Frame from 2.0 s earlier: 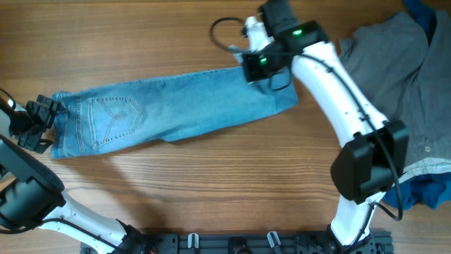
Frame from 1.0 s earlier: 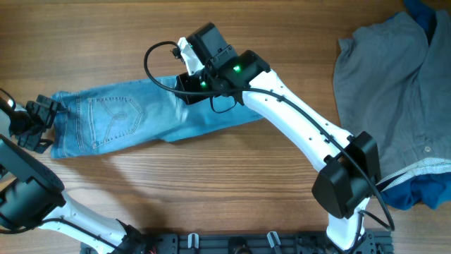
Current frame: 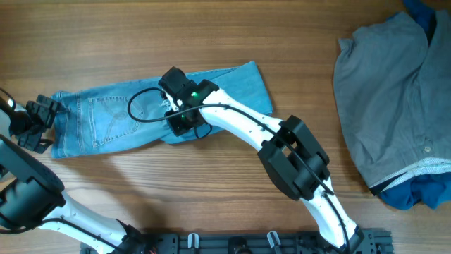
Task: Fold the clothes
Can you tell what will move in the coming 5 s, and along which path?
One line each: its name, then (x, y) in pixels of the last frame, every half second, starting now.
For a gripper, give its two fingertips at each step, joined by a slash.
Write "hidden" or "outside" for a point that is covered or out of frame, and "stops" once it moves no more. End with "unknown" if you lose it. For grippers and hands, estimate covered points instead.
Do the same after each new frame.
blue denim jeans: (162, 109) (163, 107) (163, 107) (163, 107) (163, 107) (163, 107) (163, 107) (163, 107) (163, 107) (160, 107) (147, 108)
robot's left gripper: (54, 139)/(66, 109) (54, 139)/(66, 109) (54, 139)/(66, 109) (54, 139)/(66, 109) (54, 139)/(66, 109) (53, 138)/(65, 108) (61, 135)/(74, 113) (76, 126)/(77, 125) (53, 142)/(77, 119) (59, 132)/(71, 123) (60, 126)/(60, 125)
robot's right gripper: (173, 130)/(182, 126) (176, 123)/(185, 119) (174, 118)/(183, 113) (181, 118)/(181, 117) (176, 98)/(176, 98) (165, 108)/(193, 99) (236, 75)/(269, 74) (239, 73)/(273, 73) (239, 73)/(273, 73) (240, 73)/(273, 73) (246, 73)/(280, 73)

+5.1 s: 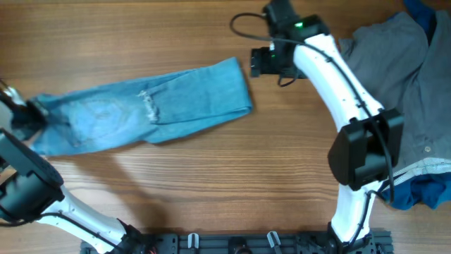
blue denim jeans: (144, 109) (174, 102) (203, 96) (224, 93) (228, 94) (227, 96) (222, 94) (222, 89) (231, 84) (235, 85) (233, 88)
robot's left gripper: (45, 122)/(45, 122) (87, 58)/(87, 58) (202, 51)/(202, 51) (234, 58)/(234, 58) (261, 64)/(262, 64) (239, 54)/(253, 52) (155, 59)/(171, 51) (147, 66)/(162, 57) (146, 67)/(162, 59) (166, 68)/(174, 64) (199, 95)/(209, 92)
robot's right gripper: (259, 71)/(292, 73) (299, 67)/(332, 73) (289, 84)/(320, 89) (279, 104)/(301, 107) (277, 104)/(299, 107) (282, 102)/(309, 108) (240, 102)/(265, 106) (246, 97)/(249, 97) (268, 77)/(284, 76) (259, 75)/(270, 75) (269, 112)/(277, 113)

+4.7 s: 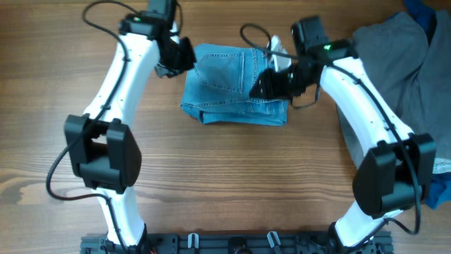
blue denim jeans: (235, 85) (232, 91) (230, 96) (229, 98) (232, 107) (238, 109) (238, 109) (221, 112) (158, 105) (95, 98) (81, 93)
robot's left gripper: (185, 70)/(193, 67) (200, 109)/(204, 108) (186, 89)/(205, 84) (157, 78)/(179, 69) (177, 132)/(196, 127) (175, 72)/(203, 66) (208, 76)/(228, 72) (228, 87)/(229, 87) (76, 82)/(78, 81) (37, 91)/(66, 73) (83, 43)/(115, 29)
robot's right gripper: (250, 97)/(259, 97) (280, 97)/(289, 99) (284, 95)/(299, 97) (254, 85)/(266, 88) (270, 92)/(287, 97) (282, 80)/(303, 84) (283, 92)/(305, 97) (285, 94)/(307, 99) stops

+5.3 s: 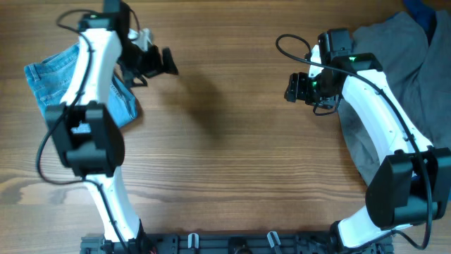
blue denim jeans: (80, 90) (75, 90) (42, 86) (39, 88) stops
robot's left gripper: (148, 82)/(176, 72) (124, 113)/(152, 100) (87, 115)/(110, 95) (81, 96)/(107, 76) (155, 112)/(187, 104) (145, 112)/(180, 108) (130, 131)/(168, 134) (130, 135)/(168, 137) stops
robot's right gripper: (286, 96)/(308, 100) (286, 97)/(309, 102) (286, 98)/(309, 103) (282, 94)/(312, 101) (288, 103)/(320, 107) (303, 111)/(338, 111) (320, 134)/(358, 137) (322, 138)/(360, 141) (323, 130)/(360, 128) (319, 132)/(357, 128) (319, 132)/(357, 128)

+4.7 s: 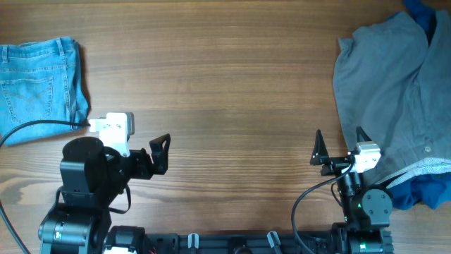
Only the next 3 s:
robot's left gripper: (130, 135)/(168, 137) (130, 135)/(168, 137) (120, 144)/(157, 144) (115, 133)/(152, 133) stops

